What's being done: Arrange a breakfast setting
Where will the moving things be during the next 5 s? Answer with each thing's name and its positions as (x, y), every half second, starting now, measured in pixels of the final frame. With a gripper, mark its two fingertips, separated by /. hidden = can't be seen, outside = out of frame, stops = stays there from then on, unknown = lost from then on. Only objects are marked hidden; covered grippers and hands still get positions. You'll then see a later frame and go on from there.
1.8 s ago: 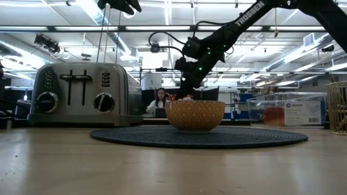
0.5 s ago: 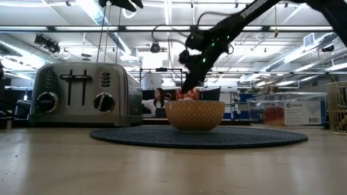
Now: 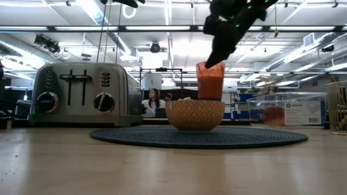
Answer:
copper faceted cup: (210, 83) (215, 96) (220, 107) stops
robot's left gripper: (138, 8)/(144, 3) (140, 3)/outside (141, 1)/outside (137, 7)/(143, 1) (116, 39)/(128, 36) (123, 55)/(133, 54) (137, 43)/(147, 39) (141, 16)/(150, 6) outside outside outside
robot's right gripper: (203, 62)/(203, 62) (216, 77)/(216, 78) (213, 86)/(213, 86) (210, 80)/(211, 81) (205, 44)/(207, 49) (232, 4)/(228, 16) outside outside outside outside outside

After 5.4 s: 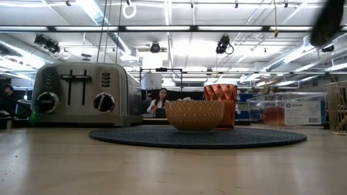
translucent blue plate: hidden hidden hidden hidden hidden (226, 50) (129, 89) (123, 109) (130, 116) (126, 125) (124, 131)
robot's right gripper: outside outside outside outside outside outside (147, 59)/(147, 59) (145, 89)/(145, 89) (155, 98)/(155, 98) (156, 112)/(155, 111) (155, 112)/(149, 111)

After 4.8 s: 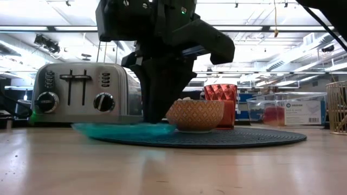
slice of toast: hidden hidden hidden hidden hidden hidden hidden hidden (119, 68) (115, 44) (122, 15)
robot's left gripper: outside outside (115, 15)/(124, 8) (116, 52)/(126, 51) (114, 68)/(124, 67) (115, 72)/(122, 72) (119, 74)/(122, 74) (121, 74)/(122, 74) (119, 63)/(120, 63) (113, 36)/(114, 36) (117, 2)/(117, 2)
robot's right gripper: (155, 112)/(151, 111) (156, 66)/(150, 69) outside outside outside outside outside outside outside outside outside

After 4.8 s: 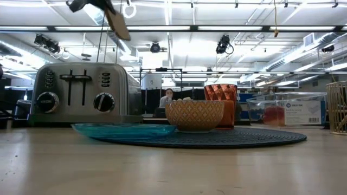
slice of toast: (118, 24) (128, 1) hidden hidden (130, 63) (128, 95) (125, 107) (120, 116) (118, 124) (117, 130) (117, 131)
robot's left gripper: (114, 17)/(115, 17) outside outside outside (127, 51)/(127, 51) (128, 79)/(128, 80) (126, 96)/(126, 97) (117, 111)/(115, 115) (115, 114)/(109, 124) (115, 103)/(107, 115) (125, 30)/(122, 19)

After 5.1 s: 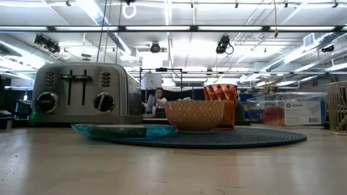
robot's left gripper: (133, 9)/outside outside outside outside outside outside outside stops

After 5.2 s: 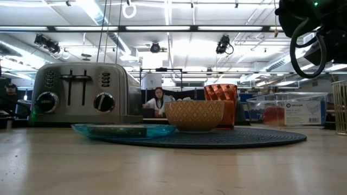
gold wire utensil holder: (344, 108) (344, 108) (343, 108) (342, 108) (342, 108) (342, 108) (342, 108) (342, 107) (340, 105) (337, 105) (331, 106)
gold spoon: (342, 102) (341, 102) (341, 102) (341, 102) (341, 102) (341, 102) (341, 102) (341, 101) (342, 99) (338, 95) (330, 88)

